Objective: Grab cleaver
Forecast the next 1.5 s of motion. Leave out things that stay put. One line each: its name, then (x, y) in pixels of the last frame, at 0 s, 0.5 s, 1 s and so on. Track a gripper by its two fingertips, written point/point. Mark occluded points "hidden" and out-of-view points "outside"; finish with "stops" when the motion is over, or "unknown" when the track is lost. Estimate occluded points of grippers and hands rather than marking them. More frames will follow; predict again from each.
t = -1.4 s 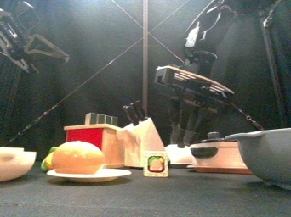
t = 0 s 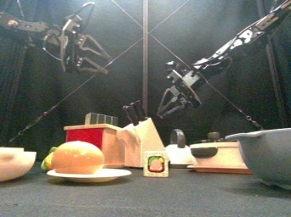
robot's left gripper: (106, 70)/(110, 56) (114, 88)/(122, 77) (121, 103)/(130, 95) (124, 111)/(133, 105)
robot's right gripper: (157, 106)/(163, 112) (154, 111)/(160, 117) (150, 115)/(157, 121) (148, 116)/(155, 122)

